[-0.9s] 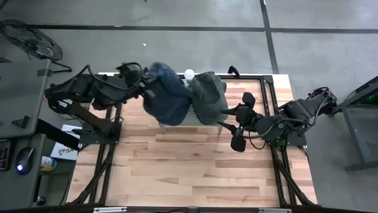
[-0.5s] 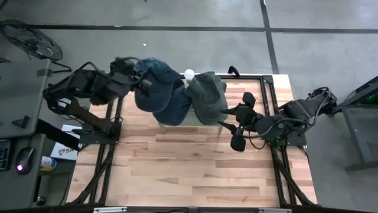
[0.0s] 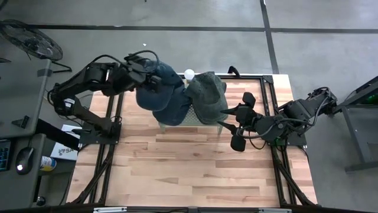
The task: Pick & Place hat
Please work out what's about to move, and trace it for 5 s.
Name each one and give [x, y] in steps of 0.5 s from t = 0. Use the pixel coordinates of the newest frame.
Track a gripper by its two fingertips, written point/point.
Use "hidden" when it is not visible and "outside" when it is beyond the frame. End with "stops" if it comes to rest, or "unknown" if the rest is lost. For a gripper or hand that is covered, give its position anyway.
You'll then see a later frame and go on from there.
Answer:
blue denim cap: [156, 85] [168, 89] [171, 92] stops
robot's left gripper: [155, 72]/[155, 72] [163, 76]/[163, 76] [174, 82]/[174, 82] [176, 83]/[178, 84] [174, 82]/[182, 86] [174, 82]/[183, 87] [175, 82]/[183, 87] [171, 79]/[179, 84] [166, 79]/[174, 84] [156, 90]/[162, 100] [144, 122]/[147, 133]
robot's right gripper: [217, 122]/[220, 112] [217, 122]/[220, 112] [218, 122]/[220, 113] [218, 122]/[220, 113] [218, 122]/[220, 113] [218, 122]/[220, 113] [218, 122]/[220, 113] [218, 122]/[221, 113] [218, 124]/[221, 115] [228, 124]/[231, 115] [242, 139]/[244, 130]

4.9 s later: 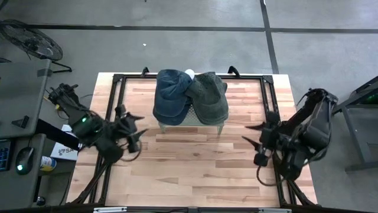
robot's left gripper: [145, 116]/[149, 127] [149, 138]/[150, 148] [159, 133]/[158, 143] [153, 129]/[151, 138] [155, 125]/[154, 134] [154, 128]/[153, 135] [154, 127]/[153, 133] [152, 125]/[151, 132] stops
robot's right gripper: [242, 134]/[244, 125] [236, 148]/[236, 141] [232, 138]/[231, 131] [236, 134]/[235, 128] [233, 133]/[233, 127] [232, 132]/[232, 126] [232, 133]/[232, 127] [234, 131]/[234, 125] [234, 130]/[234, 124] [234, 122]/[235, 116] [234, 122]/[235, 116]

